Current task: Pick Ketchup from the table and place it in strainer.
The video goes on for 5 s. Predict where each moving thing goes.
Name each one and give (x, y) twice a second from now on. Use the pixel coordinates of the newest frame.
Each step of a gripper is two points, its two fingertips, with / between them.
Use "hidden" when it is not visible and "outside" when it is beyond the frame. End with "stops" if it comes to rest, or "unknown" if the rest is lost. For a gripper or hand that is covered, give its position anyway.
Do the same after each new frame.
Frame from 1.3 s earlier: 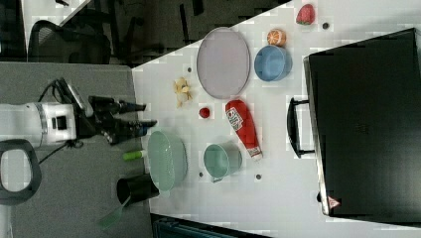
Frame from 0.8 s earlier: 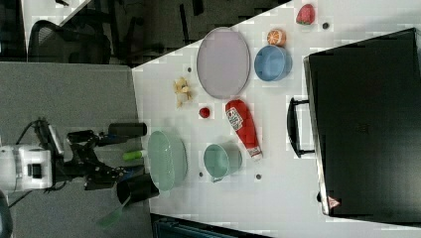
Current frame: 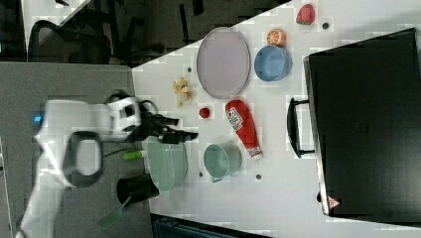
red ketchup bottle: (243, 127) (243, 127) (243, 128) (243, 128) (241, 125) (239, 123) (228, 132) (183, 139) (145, 148) (139, 161) (148, 163)
robot gripper: (178, 122)/(197, 135) (198, 122)/(212, 132) (218, 123)/(227, 129) (235, 123)/(241, 126) (239, 122)/(245, 124) (241, 121)/(246, 122) (230, 129)/(236, 131) (185, 137)/(191, 139) (145, 147)/(151, 149) (139, 160)/(145, 162) (141, 157)/(149, 162)

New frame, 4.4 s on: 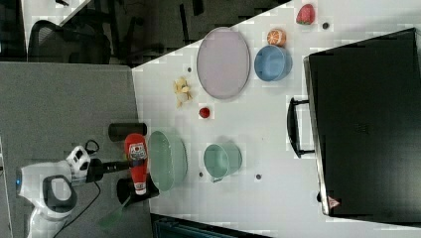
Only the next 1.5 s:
red ketchup bottle: (137, 161) (146, 163) (155, 164) (164, 166)
robot gripper: (139, 161)/(144, 162) (140, 158)/(148, 162) (142, 155)/(152, 162) (143, 152)/(156, 161)

